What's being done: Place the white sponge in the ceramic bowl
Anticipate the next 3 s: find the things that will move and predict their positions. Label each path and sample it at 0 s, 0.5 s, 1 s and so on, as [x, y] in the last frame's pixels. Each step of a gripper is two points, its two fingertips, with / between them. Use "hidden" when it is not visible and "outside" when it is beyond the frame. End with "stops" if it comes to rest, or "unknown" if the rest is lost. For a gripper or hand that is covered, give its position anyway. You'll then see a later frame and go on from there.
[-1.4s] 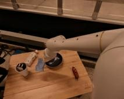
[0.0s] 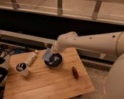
pale blue-white sponge: [48, 55] [49, 55] [50, 54] [50, 54] [50, 55] [52, 56] [53, 59]
robot's right gripper: [52, 52]/[55, 52] [60, 52]/[63, 52] [55, 51]/[58, 51] [54, 52]/[58, 52] [53, 52]/[60, 53] stops

